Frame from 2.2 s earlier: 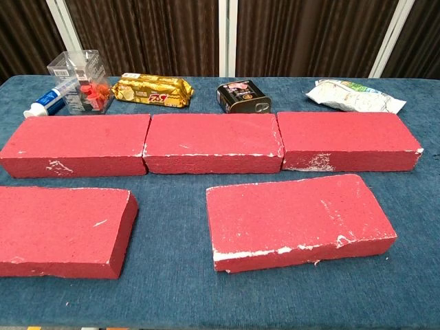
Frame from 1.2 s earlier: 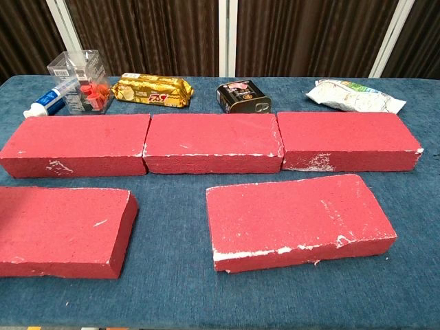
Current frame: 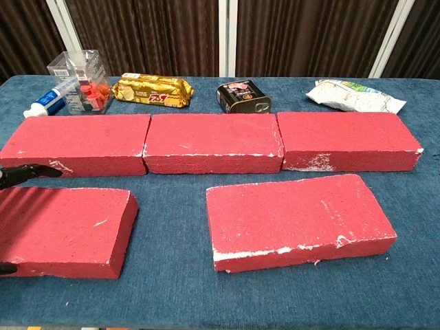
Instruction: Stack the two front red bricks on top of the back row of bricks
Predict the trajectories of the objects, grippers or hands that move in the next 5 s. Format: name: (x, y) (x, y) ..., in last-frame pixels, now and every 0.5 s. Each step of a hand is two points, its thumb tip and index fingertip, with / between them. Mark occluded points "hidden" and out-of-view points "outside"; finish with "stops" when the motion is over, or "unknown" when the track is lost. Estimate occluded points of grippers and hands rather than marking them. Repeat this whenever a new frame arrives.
red foam brick: (47, 231) (47, 232) (48, 226) (51, 184) (72, 131) (117, 116) (129, 121) (130, 123) (132, 124) stops
left robot hand: (16, 268)/(61, 173) (17, 270)/(66, 177) (17, 264)/(68, 170) (22, 224)/(68, 127) (53, 165)/(87, 79) (112, 140)/(135, 72) (127, 142)/(146, 80) (129, 143)/(148, 84) (131, 145)/(150, 86) stops

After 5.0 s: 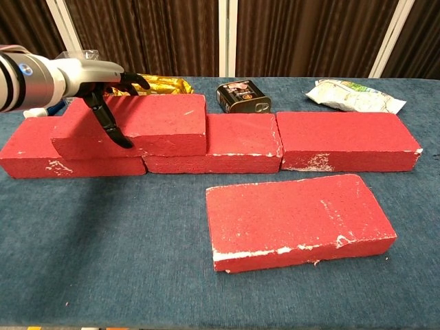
left robot hand: (131, 146)/(149, 87) (133, 142)/(150, 84) (135, 137)/(153, 80) (135, 142)/(152, 84) (133, 144)/(152, 87) (134, 143)/(156, 86) (133, 146)/(158, 88) (126, 121)/(155, 54) outside outside outside
right robot hand: outside outside outside outside outside outside outside outside outside (384, 241)/(320, 151) (357, 248)/(294, 161)

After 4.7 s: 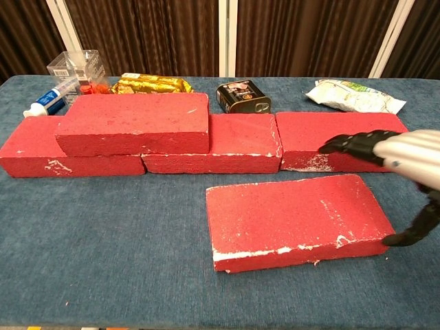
red foam brick with chipped white edge: (298, 222) (296, 221) (292, 219) (293, 214) (296, 202) (309, 109) (300, 97) (288, 104) (283, 111) (283, 115) (283, 117)
right robot hand: (384, 241)/(320, 151) (333, 254)/(272, 171) (308, 258)/(252, 177) (308, 254)/(255, 171) (309, 244)/(259, 156) (322, 147)/(274, 60) (311, 127)/(269, 58) (300, 132)/(258, 65) (295, 139)/(252, 76) (294, 142)/(250, 81) (293, 144)/(250, 84)

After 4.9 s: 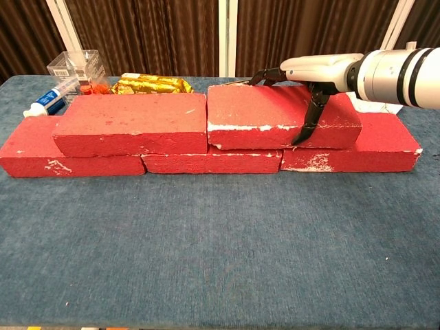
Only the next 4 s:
right robot hand: (293, 144)/(250, 83) (294, 145)/(250, 85) (292, 146)/(249, 87) (291, 147)/(248, 88) (289, 147)/(247, 88) (287, 148)/(245, 89) (285, 142)/(245, 80) (315, 119)/(274, 44) outside

